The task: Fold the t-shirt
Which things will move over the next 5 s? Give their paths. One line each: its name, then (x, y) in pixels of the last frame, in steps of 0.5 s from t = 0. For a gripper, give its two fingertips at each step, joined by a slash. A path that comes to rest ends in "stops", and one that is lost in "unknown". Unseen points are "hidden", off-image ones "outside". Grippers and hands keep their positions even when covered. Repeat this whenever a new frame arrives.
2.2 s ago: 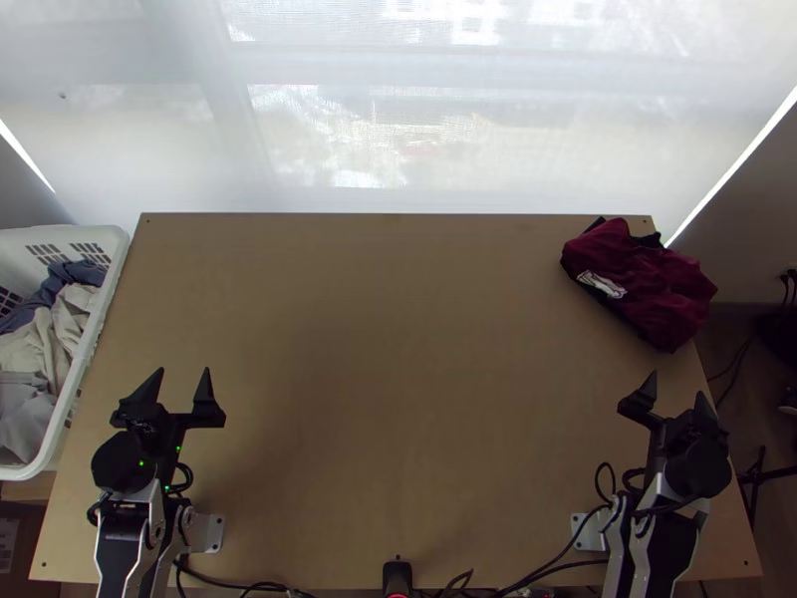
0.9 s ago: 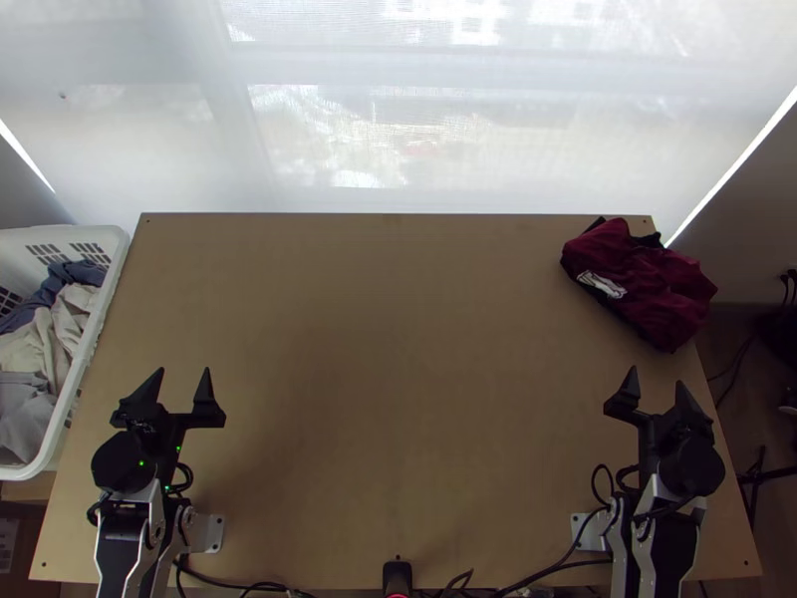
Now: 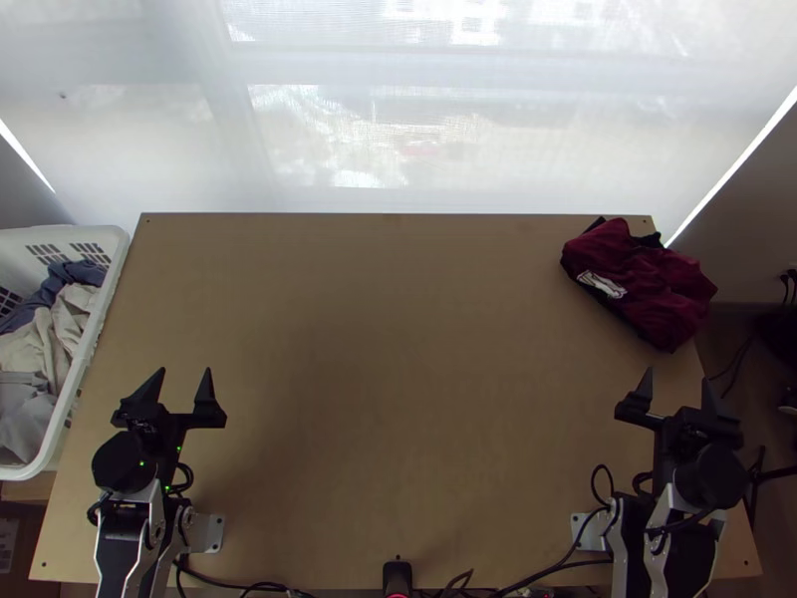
grey t-shirt: (21, 414) (21, 414) (21, 414) (21, 414) (21, 414) (21, 414) (21, 414) (18, 372) (31, 309) (131, 280) (339, 289)
cream garment: (47, 341) (47, 341) (47, 341) (47, 341) (47, 341) (47, 341) (47, 341) (54, 320) (64, 283) (68, 267) (65, 273)
robot's left gripper: (171, 371)/(217, 373) (155, 362)/(205, 362) (84, 330)/(137, 313) (4, 360)/(41, 323) outside/(35, 358) (19, 405)/(53, 381) (32, 392)/(33, 392) outside outside outside (278, 118)/(278, 118)
robot's right gripper: (644, 364)/(702, 376) (667, 361)/(731, 375) (694, 322)/(759, 341) (684, 327)/(755, 334) (676, 344)/(746, 349) (676, 355)/(746, 359) (674, 358)/(743, 363) (666, 359)/(735, 361) (665, 364)/(734, 366) (668, 377)/(738, 381) (688, 387)/(760, 399)

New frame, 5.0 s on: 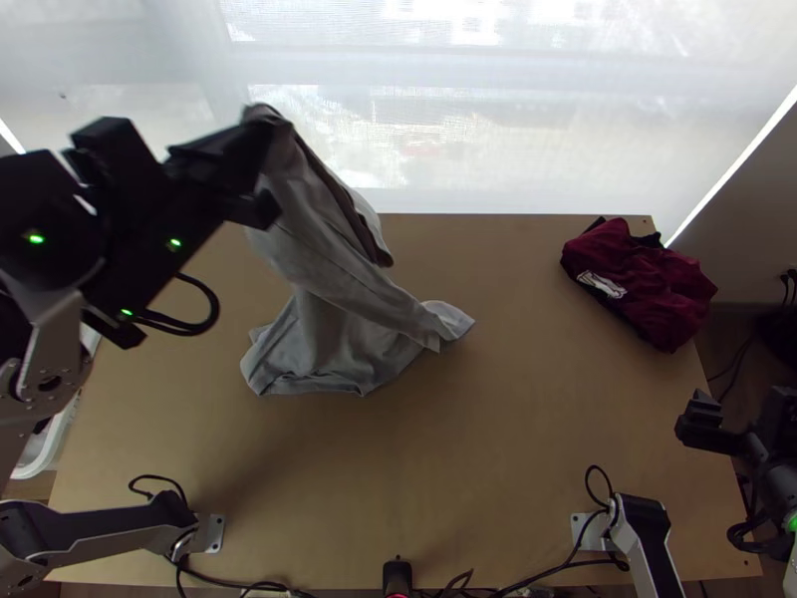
grey t-shirt: (339, 289) (371, 343) (384, 358) (397, 374) (410, 390) stops
robot's left gripper: (278, 118)/(278, 118) (424, 296)/(424, 296) (455, 364)/(455, 365) (422, 324)/(461, 364) (260, 277)/(309, 301) (184, 312)/(233, 314) (171, 338)/(219, 334) (183, 344)/(229, 341) (196, 341)/(241, 339) (211, 351)/(253, 354) (243, 376)/(261, 380)
robot's right gripper: (688, 387)/(760, 399) (695, 396)/(768, 412) (690, 399)/(761, 416) (690, 395)/(762, 410) (620, 347)/(680, 334) (498, 365)/(531, 321) (405, 422)/(417, 374) (385, 446)/(389, 411) (388, 434)/(389, 423) (396, 401)/(396, 401) (413, 371)/(413, 371)

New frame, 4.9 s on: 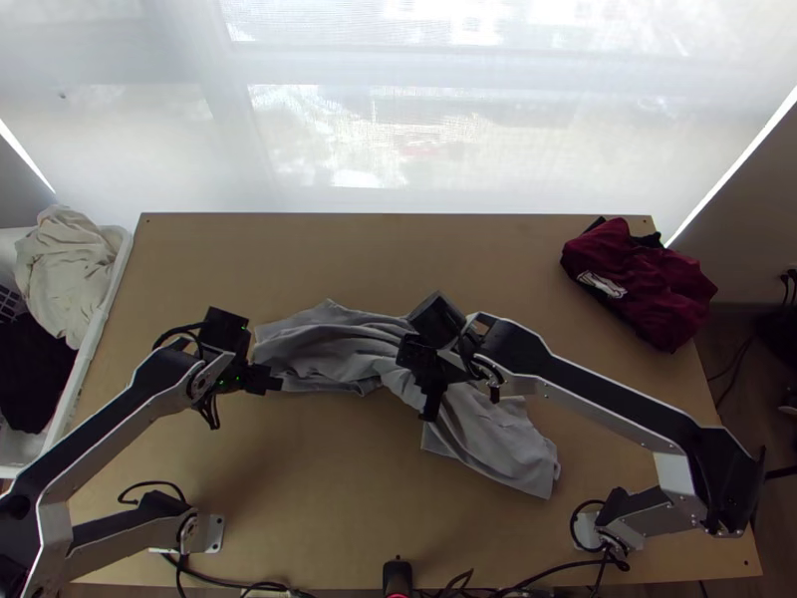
grey t-shirt: (413, 386) (416, 384) (403, 359) (359, 296) (316, 255) (327, 291) (339, 308) stops
robot's left gripper: (238, 373)/(262, 378) (257, 374)/(257, 374) (235, 327)/(235, 327) (145, 234)/(145, 234) (51, 186)/(51, 186) (123, 250)/(123, 250) (174, 266)/(174, 266) (187, 266)/(187, 266) (193, 277)/(193, 277) (194, 287)/(194, 287) (195, 289)/(195, 289)
robot's right gripper: (410, 374)/(410, 374) (423, 357)/(423, 357) (441, 317)/(441, 317) (461, 232)/(461, 232) (490, 149)/(490, 149) (437, 220)/(437, 220) (424, 227)/(426, 223) (398, 309)/(417, 265) (365, 382)/(370, 336) (353, 382)/(354, 350) (358, 371)/(359, 348)

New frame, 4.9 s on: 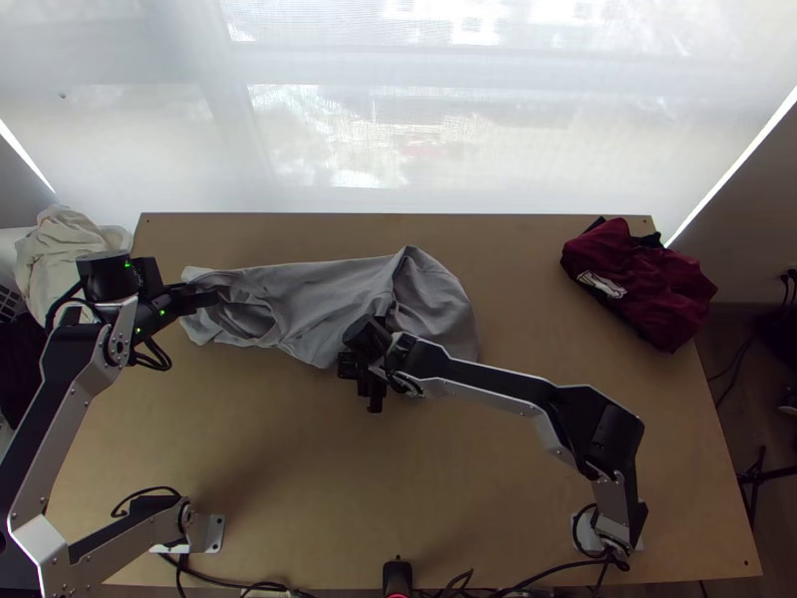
grey t-shirt: (342, 311) (341, 311) (340, 310) (331, 311) (299, 279) (320, 315) (342, 352) (358, 353) (364, 350) stops
robot's left gripper: (195, 289)/(195, 289) (193, 287)/(193, 287) (191, 290)/(191, 290) (176, 290)/(176, 290) (101, 250)/(101, 250) (21, 225)/(21, 225) (143, 295)/(143, 295) (203, 298)/(203, 298) (233, 283)/(233, 283) (235, 287)/(235, 287) (228, 289)/(228, 289)
robot's right gripper: (355, 375)/(356, 349) (364, 353)/(364, 350) (360, 334)/(360, 334) (373, 284)/(373, 284) (395, 216)/(395, 216) (427, 279)/(427, 279) (437, 357)/(437, 357) (463, 322)/(463, 322) (464, 339)/(485, 308) (447, 369)/(462, 332) (449, 338)/(451, 333)

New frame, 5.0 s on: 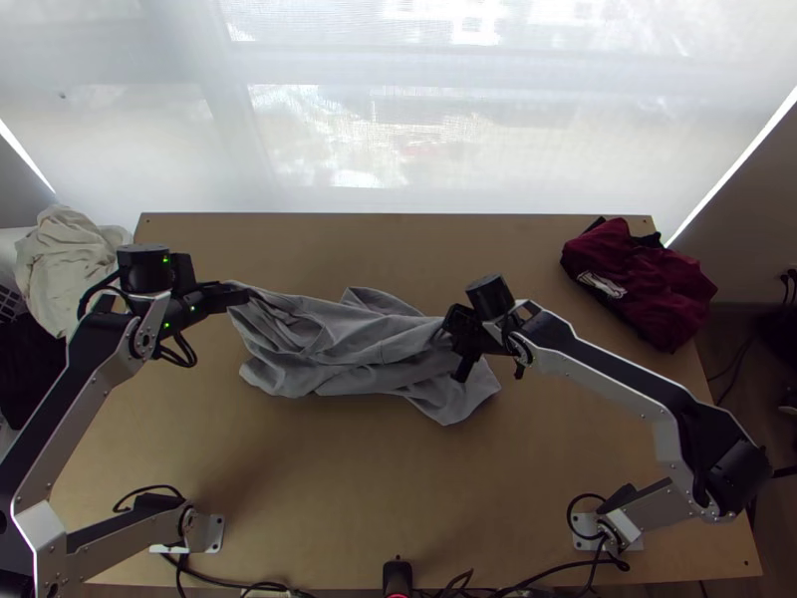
grey t-shirt: (365, 350) (362, 344) (324, 284) (229, 289) (135, 294) (143, 274) (258, 253) (326, 289) (351, 321) stops
robot's left gripper: (228, 289)/(228, 289) (212, 276)/(212, 276) (119, 206)/(119, 206) outside outside outside (95, 76)/(95, 76) (299, 105)/(299, 105) (306, 189)/(324, 190) (241, 356)/(263, 363) (241, 390)/(263, 399)
robot's right gripper: (449, 338)/(451, 333) (457, 281)/(457, 281) (456, 208)/(457, 208) (368, 177)/(368, 176) (306, 183)/(306, 182) (331, 141)/(331, 140) (439, 191)/(439, 190) (492, 262)/(493, 262) (530, 325)/(530, 325) (531, 324)/(531, 323) (528, 307)/(528, 307)

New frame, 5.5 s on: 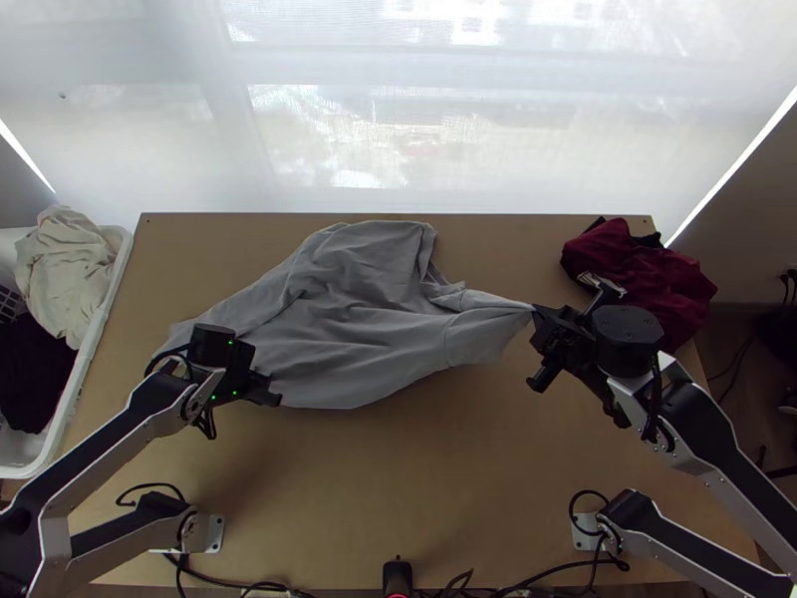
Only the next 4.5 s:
grey t-shirt: (351, 321) (361, 314) (354, 285) (357, 288) (361, 290) (364, 292) (364, 292) (363, 292) (359, 292) (321, 270)
robot's left gripper: (255, 376)/(269, 382) (268, 333)/(268, 333) (260, 252)/(260, 252) (237, 250)/(276, 256) (229, 329)/(268, 338) (234, 330)/(272, 337) (246, 321)/(268, 324) (259, 315)/(259, 315) (230, 268)/(230, 268) (151, 197)/(151, 197)
robot's right gripper: (529, 305)/(530, 305) (534, 304)/(534, 304) (534, 311)/(534, 310) (533, 318)/(533, 317) (530, 322)/(531, 321) (529, 323)/(529, 323) (529, 322)/(529, 322) (529, 321)/(530, 321) (533, 294)/(534, 293) (561, 217)/(561, 217)

